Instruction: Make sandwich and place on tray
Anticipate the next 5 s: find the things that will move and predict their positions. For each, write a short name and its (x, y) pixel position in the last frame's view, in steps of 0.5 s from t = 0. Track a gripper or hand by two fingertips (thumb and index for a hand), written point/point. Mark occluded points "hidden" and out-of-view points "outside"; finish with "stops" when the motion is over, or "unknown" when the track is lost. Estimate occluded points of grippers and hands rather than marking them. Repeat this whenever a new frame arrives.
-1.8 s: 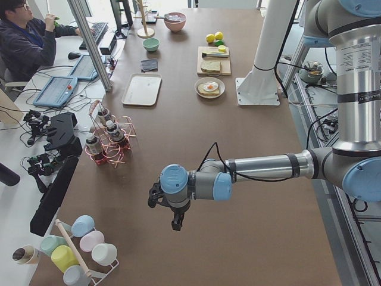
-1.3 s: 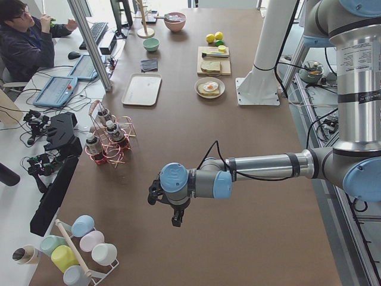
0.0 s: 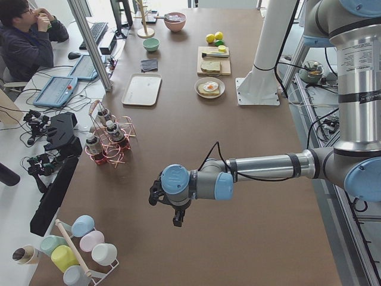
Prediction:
robot's left gripper: (181, 220)/(186, 199) (179, 218)/(184, 197) (169, 208)/(177, 188) (139, 175)/(152, 158) (139, 140)/(152, 127) (154, 125)/(161, 112) (165, 109)/(169, 96) (169, 101)/(172, 88) stops
robot's right gripper: (197, 7)/(196, 2) (197, 7)/(196, 2) (194, 6)/(192, 1) (185, 7)/(182, 2) (181, 15)/(176, 12) (182, 27)/(179, 23) (191, 41)/(191, 37) (208, 54)/(208, 51) (215, 59)/(215, 55) (215, 62)/(215, 58) (216, 63)/(216, 60)

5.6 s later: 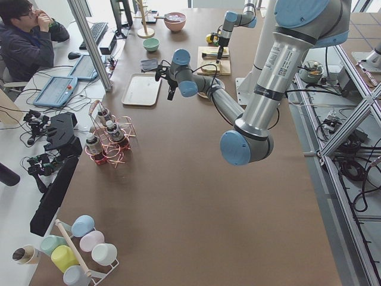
plain bread slice: (211, 66) (211, 66) (210, 66) (208, 65) (205, 64) (206, 73) (208, 83) stops
robot's left gripper: (169, 99)/(172, 87) (169, 100)/(172, 87) (169, 100)/(172, 87) (169, 100)/(173, 87) (170, 100)/(173, 87) (170, 99)/(173, 86) (170, 99)/(173, 86) (170, 99)/(173, 86) (171, 98)/(174, 85) (180, 99)/(182, 86) (194, 100)/(195, 88)
robot's right gripper: (217, 64)/(217, 61) (218, 64)/(218, 63) (217, 62)/(217, 62) (213, 53)/(213, 53) (212, 56)/(212, 56) (214, 71)/(214, 71) (215, 77)/(215, 77) (215, 80)/(215, 79) (209, 75)/(208, 71) (187, 58)/(187, 53) (175, 41)/(175, 35)

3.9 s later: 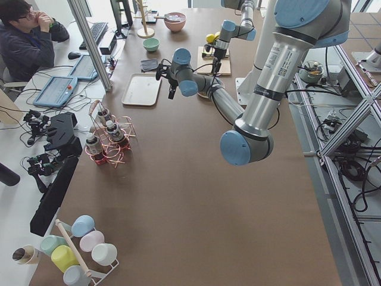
plain bread slice: (209, 85) (209, 85) (209, 85) (209, 85) (209, 85) (209, 85) (209, 84) (207, 82) (196, 79) (181, 79) (164, 80)
round white plate: (210, 88) (210, 88) (210, 88) (210, 88) (210, 88) (210, 88) (209, 87) (208, 84) (197, 81) (182, 82) (165, 83)
bread slice with fried egg: (209, 89) (209, 89) (209, 89) (209, 89) (209, 89) (209, 89) (209, 88) (208, 85) (197, 83) (181, 83) (164, 84)
robot's left gripper: (170, 98)/(173, 85) (177, 98)/(179, 86) (190, 99)/(191, 86) (202, 101)/(203, 90) (208, 100)/(209, 94) (209, 101)/(210, 96) (209, 99)/(209, 97) (208, 95)/(208, 95) (197, 92)/(197, 91) (174, 92)/(175, 92) (153, 90)/(153, 90)
robot's right gripper: (213, 78)/(212, 74) (193, 63)/(192, 59) (177, 46)/(177, 40) (174, 33)/(174, 27) (174, 28)/(174, 23) (174, 28)/(174, 22) (174, 28)/(174, 22) (175, 28)/(174, 22) (177, 27)/(177, 21) (177, 24)/(177, 18) (178, 22)/(177, 16)

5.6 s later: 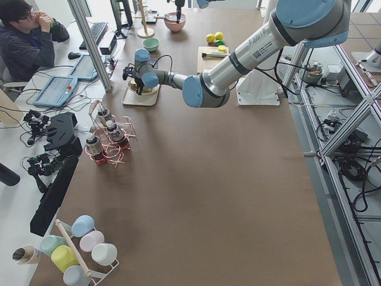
robot's left gripper: (140, 95)/(141, 94) (140, 91)/(141, 86) (140, 88)/(144, 77) (151, 95)/(156, 83) (150, 123)/(159, 110) (147, 162)/(159, 146) (153, 199)/(166, 180) (166, 225)/(176, 202) (167, 223)/(174, 199) (169, 224)/(175, 200) (170, 225)/(176, 201)
robot's right gripper: (178, 23)/(178, 17) (179, 24)/(178, 17) (181, 20)/(181, 15) (188, 9)/(187, 4) (192, 2)/outside (192, 2)/outside (192, 2)/outside (194, 3)/outside stops

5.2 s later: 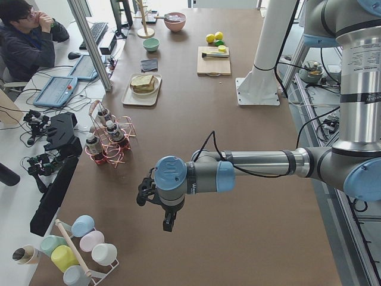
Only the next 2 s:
hand on the right: (38, 15)/(35, 13) (38, 15)/(35, 13) (51, 17)/(50, 15) (77, 22)/(81, 19) (92, 24)/(98, 21)

